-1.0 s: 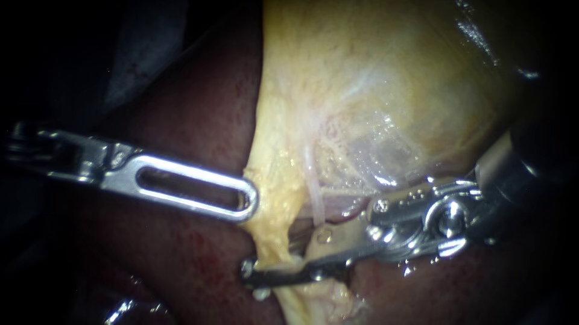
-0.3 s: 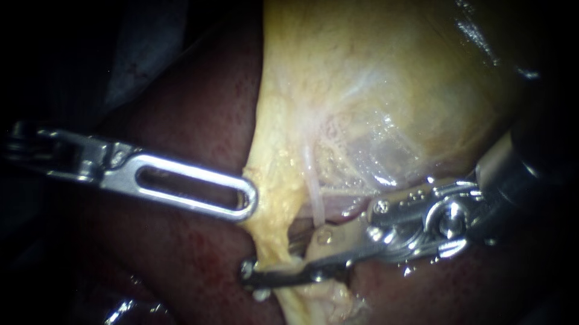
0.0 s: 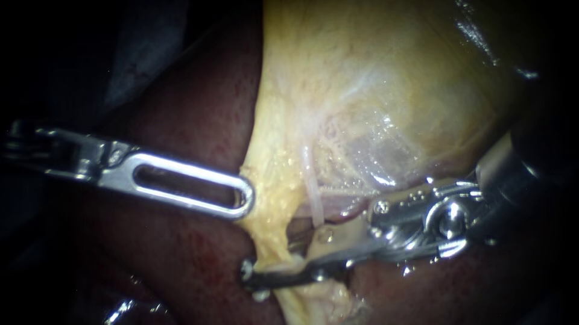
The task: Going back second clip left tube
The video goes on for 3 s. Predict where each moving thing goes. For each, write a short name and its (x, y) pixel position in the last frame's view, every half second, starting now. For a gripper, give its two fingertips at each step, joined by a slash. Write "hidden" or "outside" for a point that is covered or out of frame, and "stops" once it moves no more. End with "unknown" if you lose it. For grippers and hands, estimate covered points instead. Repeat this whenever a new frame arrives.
white surgical clip: (275, 272) (276, 264) (276, 266) (275, 267) (281, 267) (294, 268) (307, 268)
white surgical clip: (280, 283) (285, 275) (283, 277) (284, 278) (289, 280) (300, 281) (311, 282)
yellow cystic duct: (274, 243) (276, 239) (275, 241) (275, 242) (282, 241) (298, 240) (315, 239)
left gripper: (254, 200)/(249, 196) (254, 199)/(249, 195) (253, 199)/(249, 195) (253, 199)/(249, 195) (265, 199)/(260, 195) (290, 199)/(285, 196) (314, 199)/(309, 196)
right gripper: (243, 283)/(243, 266) (250, 296)/(259, 246) (266, 285)/(272, 234) (333, 249)/(334, 195) (375, 225)/(374, 170) (389, 217)/(387, 162) (403, 208)/(401, 153)

